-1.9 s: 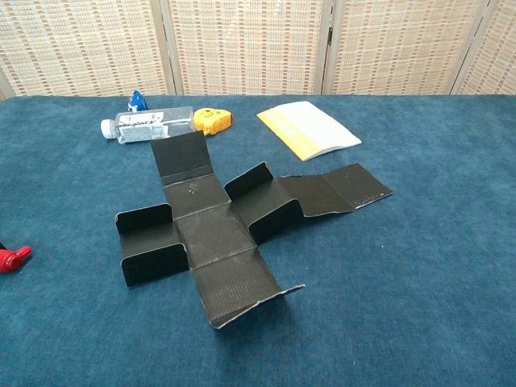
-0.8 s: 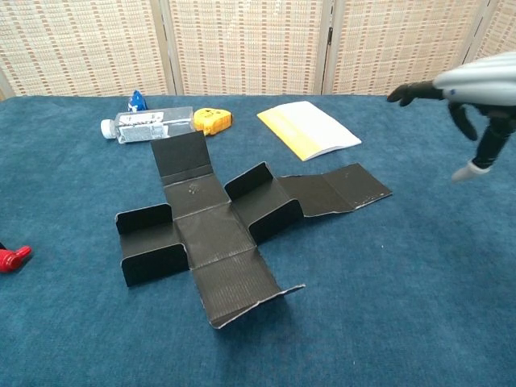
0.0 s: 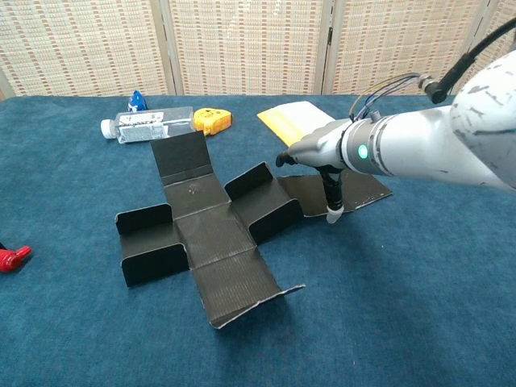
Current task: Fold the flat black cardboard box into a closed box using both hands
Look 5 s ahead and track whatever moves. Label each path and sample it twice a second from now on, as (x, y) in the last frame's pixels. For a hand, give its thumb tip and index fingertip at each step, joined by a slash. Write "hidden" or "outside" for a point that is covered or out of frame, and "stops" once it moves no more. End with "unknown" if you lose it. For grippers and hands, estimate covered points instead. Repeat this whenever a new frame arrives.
black cardboard box: (229, 223) (229, 223) (229, 223) (228, 224) (226, 220) (224, 220) (224, 220) (223, 220) (221, 220) (220, 219) (214, 219)
left robot hand: outside outside outside outside (44, 213)/(85, 131) (56, 224)/(99, 144) (81, 238)/(124, 159) (104, 243)/(146, 164) (115, 242)/(154, 163) (125, 240)/(161, 157) (144, 236)/(173, 150)
right robot hand: (331, 222)/(278, 163) (320, 225)/(271, 168) (318, 226)/(268, 171) (316, 226)/(269, 173) (313, 219)/(270, 167) (311, 219)/(270, 166) (312, 220)/(271, 166) (308, 219)/(268, 165) (306, 219)/(267, 165) (303, 215)/(263, 162) (294, 206)/(246, 159)

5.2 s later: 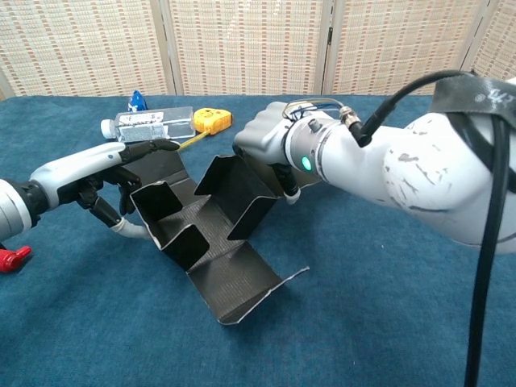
black cardboard box: (211, 219) (205, 222) (198, 223) (194, 222) (193, 217) (195, 215) (198, 217) (193, 219) (186, 208) (164, 180) (148, 142)
left robot hand: (152, 235)/(178, 147) (158, 239)/(185, 153) (159, 239)/(182, 155) (157, 245)/(178, 160) (158, 245)/(176, 166) (162, 242)/(178, 173) (165, 238)/(175, 181) (162, 241)/(171, 184) (151, 228)/(162, 176) (130, 196)/(139, 156) (112, 149)/(120, 133)
right robot hand: (290, 202)/(239, 158) (272, 193)/(210, 164) (257, 195)/(189, 169) (247, 191)/(174, 165) (243, 185)/(166, 157) (246, 183)/(165, 159) (251, 185)/(169, 156) (255, 190)/(172, 146) (251, 176)/(180, 107) (299, 155)/(244, 64) (315, 149)/(277, 43)

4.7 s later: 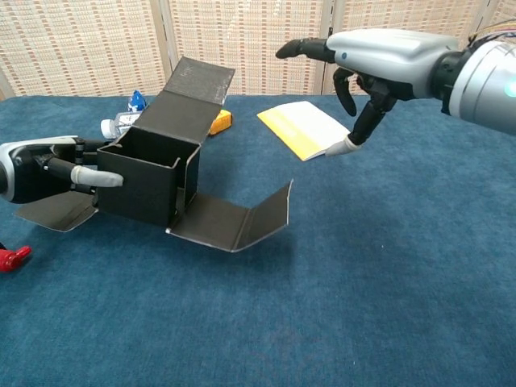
black cardboard box: (155, 168) (144, 126) (141, 100) (142, 105) (153, 135) (163, 174) (166, 191) (169, 209) (170, 217) (170, 220) (170, 223)
left robot hand: (122, 181)/(129, 148) (106, 128)/(115, 122) (101, 97)/(110, 105) (107, 109)/(115, 106) (119, 142)/(127, 122) (131, 187)/(141, 147) (136, 211)/(147, 158) (143, 236)/(155, 175) (147, 248)/(158, 184) (147, 252)/(158, 186) (147, 256)/(160, 188)
right robot hand: (327, 153)/(277, 55) (308, 147)/(276, 35) (264, 136)/(240, 11) (226, 117)/(207, 0) (203, 126)/(182, 13) (214, 181)/(156, 84) (214, 207)/(152, 121) (220, 223)/(153, 146) (216, 230)/(152, 169) (211, 234)/(151, 189) (210, 238)/(156, 208)

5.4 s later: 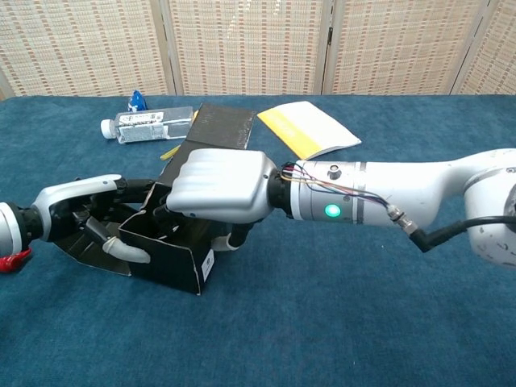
black cardboard box: (171, 224) (170, 223) (173, 223) (181, 225) (184, 225) (185, 226) (191, 214) (192, 213) (192, 216) (192, 217) (185, 216)
left robot hand: (149, 259)/(163, 186) (148, 256)/(161, 185) (150, 254)/(163, 183) (151, 256)/(169, 184) (151, 258)/(171, 186) (153, 259)/(172, 187) (152, 252)/(180, 175) (138, 246)/(167, 163) (112, 226)/(139, 138) (96, 207)/(120, 116) (88, 197)/(110, 107)
right robot hand: (213, 244)/(164, 229) (210, 240)/(170, 231) (215, 241)/(179, 231) (225, 244)/(187, 234) (226, 248)/(188, 238) (225, 250)/(189, 239) (233, 211)/(178, 195) (262, 181)/(194, 127) (293, 239)/(259, 155) (266, 275)/(269, 190) (215, 279)/(236, 199)

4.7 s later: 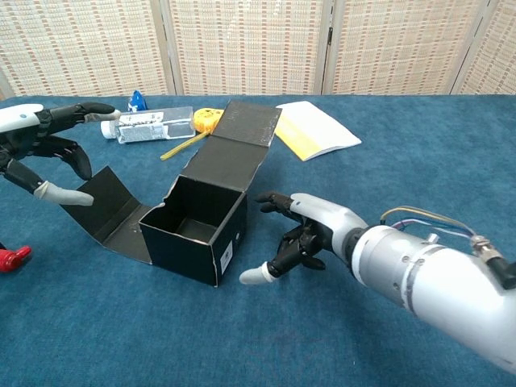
black cardboard box: (192, 217) (180, 216) (176, 202) (173, 200) (167, 197) (191, 148) (222, 80) (212, 77) (193, 89) (180, 104) (179, 119)
left robot hand: (93, 201)/(115, 110) (85, 194)/(107, 106) (78, 197)/(103, 109) (78, 199)/(104, 111) (70, 195)/(93, 108) (36, 132)/(31, 45) (37, 114)/(17, 37) (98, 80)/(73, 7) (112, 63)/(101, 0) (111, 84)/(133, 0) (118, 121)/(165, 54)
right robot hand: (241, 279)/(256, 199) (198, 279)/(222, 198) (201, 251)/(216, 176) (195, 259)/(211, 185) (187, 243)/(205, 177) (205, 188)/(231, 135) (237, 116)/(270, 88) (228, 119)/(261, 92) (210, 138)/(244, 108) (201, 151)/(233, 115) (204, 160)/(229, 118)

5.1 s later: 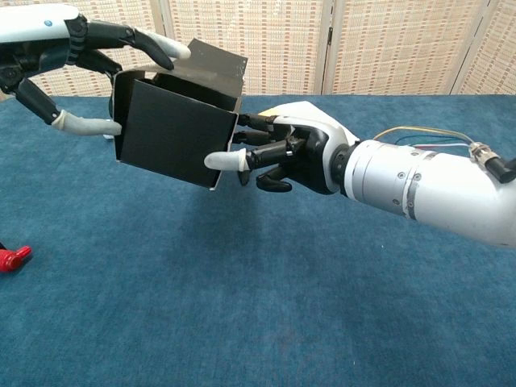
black cardboard box: (179, 122) (182, 135) (177, 143) (182, 143) (195, 161) (202, 197) (202, 203) (201, 202) (202, 206) (193, 209) (174, 202)
left robot hand: (120, 129)/(172, 67) (134, 146)/(179, 114) (134, 168)/(174, 145) (131, 161)/(175, 135) (107, 152)/(169, 98) (71, 158)/(125, 86) (32, 152)/(72, 70) (38, 173)/(81, 101) (41, 179)/(85, 110) (34, 179)/(78, 107) (34, 187)/(79, 117)
right robot hand: (206, 161)/(229, 119) (205, 175)/(227, 126) (202, 186)/(219, 128) (209, 183)/(226, 130) (228, 175)/(244, 138) (242, 182)/(259, 145) (235, 162)/(262, 127) (233, 157)/(260, 115) (266, 208)/(285, 143) (243, 233)/(260, 161) (218, 209)/(232, 140)

